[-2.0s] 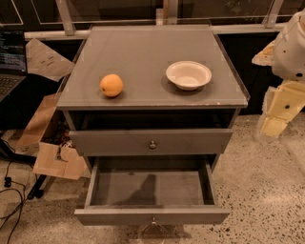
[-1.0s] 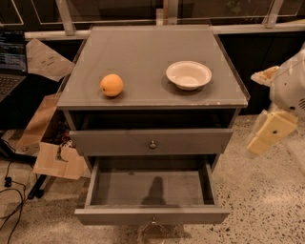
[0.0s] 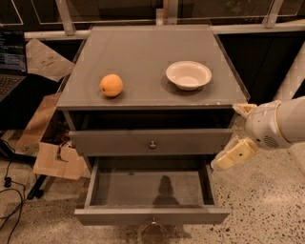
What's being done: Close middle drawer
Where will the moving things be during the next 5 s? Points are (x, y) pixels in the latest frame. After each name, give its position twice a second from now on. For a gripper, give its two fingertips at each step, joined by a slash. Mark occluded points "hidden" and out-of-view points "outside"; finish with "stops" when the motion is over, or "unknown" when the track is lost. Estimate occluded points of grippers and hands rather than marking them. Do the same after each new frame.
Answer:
robot gripper: (233, 106)/(213, 167) (231, 109)/(213, 162) (222, 120)/(211, 149) (218, 128)/(214, 138) (218, 137)/(216, 141) (219, 151)/(218, 155) (220, 172)/(218, 175) (215, 185)/(214, 188) (213, 191)/(212, 193) (212, 203)/(211, 206) (211, 214)/(210, 216)

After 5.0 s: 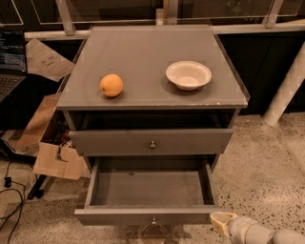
gray wooden drawer with metal knob: (152, 191) (152, 190) (152, 190) (152, 188) (152, 184) (152, 179) (152, 175) (152, 172) (152, 169) (152, 165) (152, 162)
robot gripper: (211, 214)/(210, 216) (208, 215)/(207, 217) (206, 216)/(205, 218) (204, 215)/(203, 217) (204, 210)/(203, 213) (203, 201)/(201, 203) (201, 192)/(200, 194) (198, 188)/(197, 190) (197, 184)/(196, 186) (197, 181)/(196, 183) (196, 176)/(195, 178)

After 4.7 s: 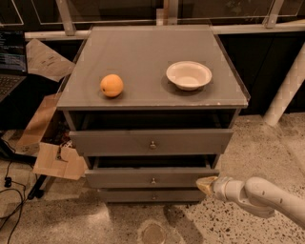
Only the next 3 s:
robot gripper: (198, 180)/(196, 183) (195, 173)/(194, 176) (194, 171)/(189, 177) (195, 171)/(184, 182) (198, 171)/(182, 190) (200, 171)/(183, 192) (202, 171)/(183, 194)

